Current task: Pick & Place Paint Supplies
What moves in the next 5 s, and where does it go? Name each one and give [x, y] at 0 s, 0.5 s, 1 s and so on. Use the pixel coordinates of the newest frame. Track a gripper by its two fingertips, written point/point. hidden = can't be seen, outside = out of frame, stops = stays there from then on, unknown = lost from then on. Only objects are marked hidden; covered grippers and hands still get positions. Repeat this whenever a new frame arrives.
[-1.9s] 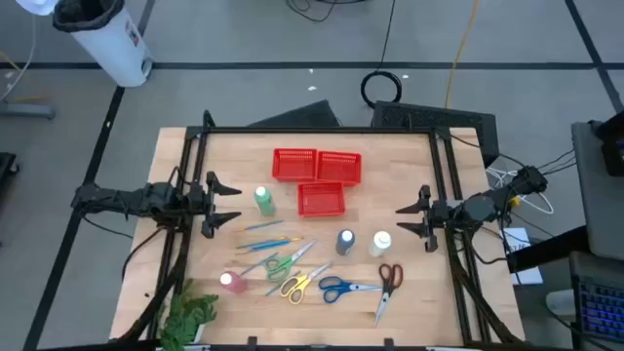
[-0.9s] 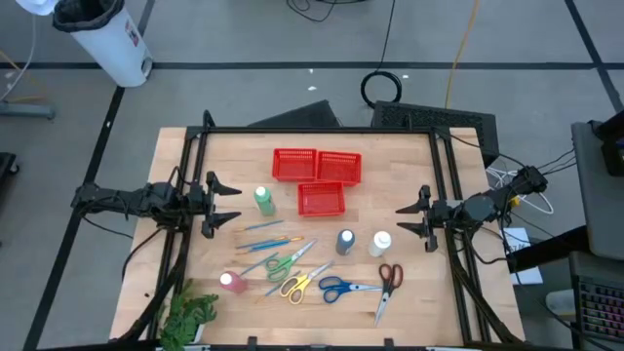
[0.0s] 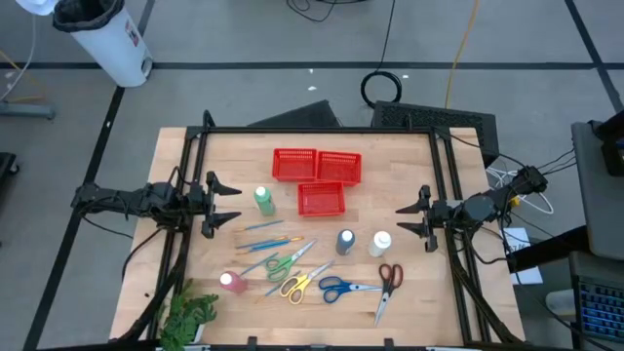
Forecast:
white paint bottle: [379, 244] [379, 244] [379, 244] [379, 244] [379, 244] [379, 244] [379, 244] [379, 244] [377, 244] [377, 242] [372, 224]
robot's left gripper: [242, 192]/[242, 213] [242, 192]/[242, 213] [242, 192]/[242, 213] [242, 192]/[242, 213] [242, 192]/[242, 213] [242, 192]/[241, 213] [242, 192]/[241, 213] [242, 192]/[241, 213] [242, 191]/[241, 212] [237, 184]/[235, 206] [241, 169]/[242, 189]
robot's right gripper: [397, 222]/[396, 212] [397, 222]/[396, 212] [396, 221]/[396, 211] [401, 225]/[401, 214] [402, 228]/[399, 218] [393, 248]/[388, 227] [389, 250]/[388, 231] [382, 254]/[382, 235] [373, 261]/[373, 242] [369, 253]/[370, 240] [365, 230]/[368, 219]

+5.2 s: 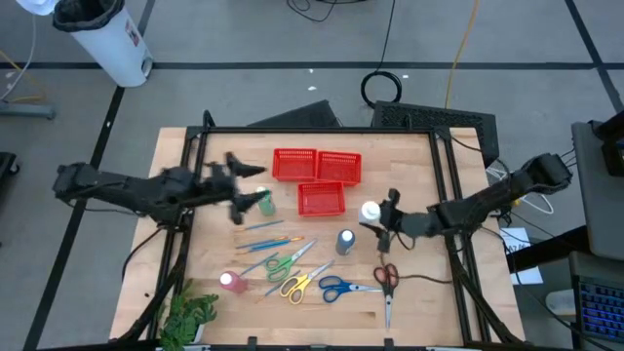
white paint bottle: [369, 214] [366, 208] [364, 203] [364, 203] [351, 180] [324, 150] [302, 144] [289, 148] [285, 151] stops
robot's left gripper: [269, 169]/[273, 191] [350, 178]/[353, 201] [365, 186]/[368, 208] [367, 189]/[369, 200] [356, 172]/[358, 180] [318, 123]/[322, 130] [299, 129]/[303, 134] [284, 133]/[288, 138] [282, 135]/[286, 139] [283, 137]/[288, 140] [280, 134]/[294, 144]
robot's right gripper: [359, 220]/[362, 208] [359, 210]/[362, 199] [359, 210]/[362, 199] [359, 210]/[362, 199] [358, 212]/[364, 196] [362, 217]/[367, 198] stops

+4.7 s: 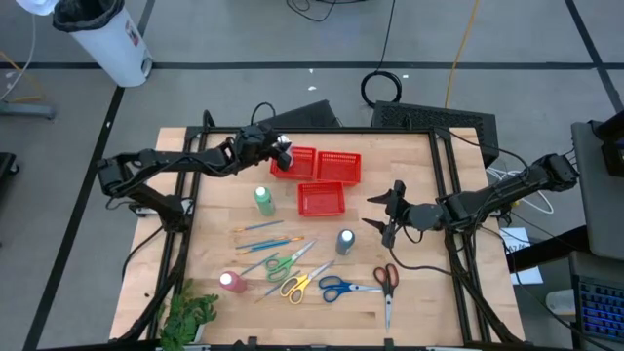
robot's left gripper: [282, 136]/[291, 143] [281, 128]/[295, 140] [262, 129]/[275, 144] [250, 151]/[256, 170] [254, 151]/[259, 170] [262, 152]/[267, 170] [269, 156]/[274, 172] [302, 187]/[302, 208] [342, 207]/[343, 230] [347, 211]/[348, 232] [349, 215]/[349, 231]
robot's right gripper: [363, 218]/[367, 201] [363, 218]/[367, 201] [369, 230]/[371, 212] [368, 251]/[367, 234] [348, 262]/[346, 241] [343, 261]/[340, 241] [339, 257]/[338, 244] [338, 249]/[338, 238] stops

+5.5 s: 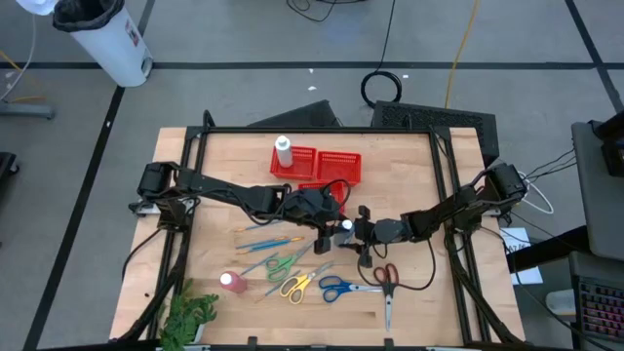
dark gray paint bottle: [343, 233] [329, 200] [315, 167] [306, 148] [304, 150] stops
robot's left gripper: [349, 220]/[349, 228] [332, 185]/[333, 194] [307, 142]/[312, 150] [296, 130]/[301, 135] [292, 132]/[297, 137] [299, 137]/[305, 141] [298, 137]/[306, 143] [297, 131]/[308, 139] [281, 134]/[291, 146] [261, 172]/[267, 186] [247, 177]/[253, 190]

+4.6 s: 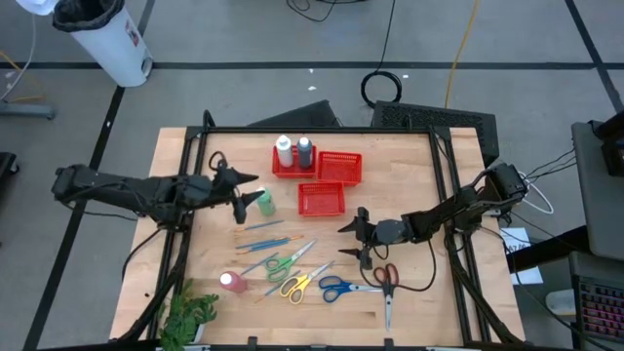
robot's left gripper: [259, 177]/[265, 191] [247, 180]/[253, 192] [248, 194]/[253, 206] [251, 184]/[256, 197] [258, 187]/[262, 201] [260, 187]/[266, 201] [263, 188]/[268, 202] [263, 184]/[268, 198] stops

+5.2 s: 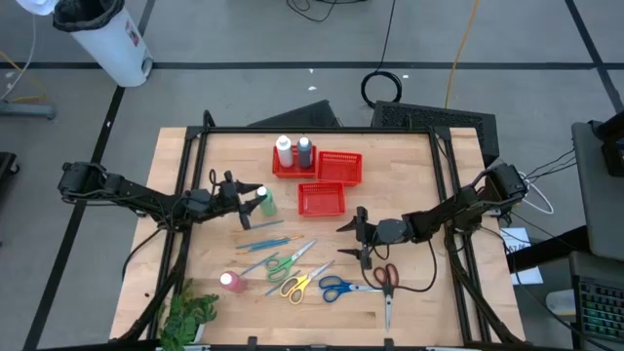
green paint bottle: [266, 201] [266, 201] [271, 187] [285, 161] [293, 160] [301, 159] [306, 159] stops
robot's left gripper: [263, 186]/[267, 196] [264, 187]/[267, 195] [266, 173]/[270, 180] [282, 148]/[286, 155] [301, 145]/[305, 151] [306, 145]/[310, 152] [306, 145]/[310, 150] [307, 148]/[311, 154] [305, 147]/[312, 156] [305, 142]/[314, 154] [295, 160]/[301, 176]

